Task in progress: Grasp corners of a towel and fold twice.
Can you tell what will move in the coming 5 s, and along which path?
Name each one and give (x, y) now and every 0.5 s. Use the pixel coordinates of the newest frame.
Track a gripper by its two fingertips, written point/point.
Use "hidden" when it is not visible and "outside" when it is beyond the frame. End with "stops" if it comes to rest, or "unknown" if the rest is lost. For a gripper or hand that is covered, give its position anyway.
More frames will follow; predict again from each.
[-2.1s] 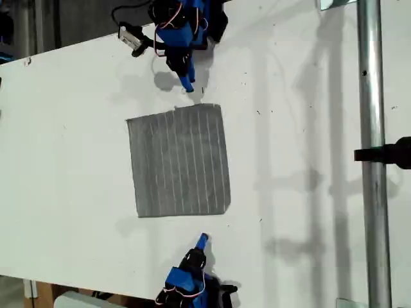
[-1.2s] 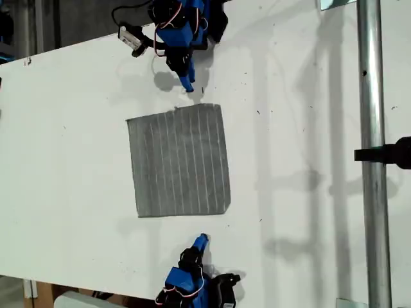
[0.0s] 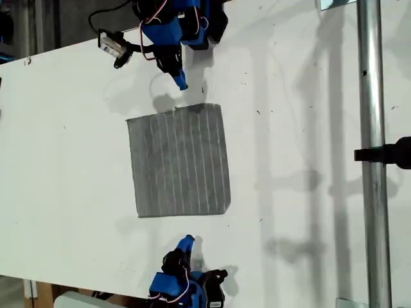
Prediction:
robot's left gripper: (190, 233)/(190, 233) (201, 215)/(201, 216) (201, 215)/(189, 233) (200, 216)/(188, 235) (199, 217)/(187, 236) (199, 217)/(188, 237) (199, 212)/(188, 231) (217, 203)/(203, 221) (214, 200)/(203, 217) (216, 200)/(215, 202) (219, 200)/(219, 201)
robot's right gripper: (182, 90)/(182, 90) (190, 97)/(188, 95) (191, 97)/(172, 84) (191, 105)/(175, 92) (202, 107)/(186, 97) (202, 114)/(199, 112) (203, 116)/(203, 116) (204, 115)/(203, 115) (205, 114)/(205, 114) stops

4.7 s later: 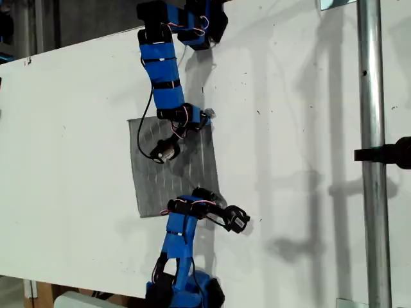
gray striped towel: (175, 164) (183, 164) (188, 165) (176, 165) stops
robot's left gripper: (217, 200)/(217, 201) (219, 204)/(219, 204) (217, 209)/(217, 209) (171, 206)/(171, 207) (150, 206)/(150, 207) (182, 208)/(181, 208) (192, 209)/(187, 218) (178, 221)/(174, 234) (176, 233)/(173, 246) (196, 239)/(196, 239) (203, 235)/(203, 235)
robot's right gripper: (205, 114)/(205, 114) (209, 113)/(209, 112) (208, 116)/(207, 116) (165, 126)/(165, 126) (140, 125)/(140, 124) (171, 119)/(171, 119) (176, 112)/(175, 112) (175, 108)/(165, 94) (162, 86)/(160, 73) (182, 80)/(182, 75) (177, 94)/(177, 78)

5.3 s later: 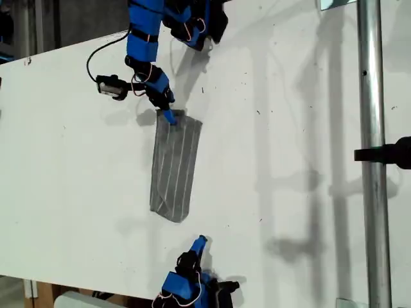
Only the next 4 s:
gray striped towel: (175, 165) (175, 165) (173, 172) (176, 157) (179, 141) (179, 134) (177, 139) stops
robot's right gripper: (170, 105)/(170, 87) (172, 108)/(171, 87) (173, 127)/(173, 111) (176, 121)/(176, 120) (169, 89)/(169, 88) (163, 135)/(163, 133) (141, 145)/(141, 140) (175, 93)/(175, 93) (187, 82)/(190, 76)

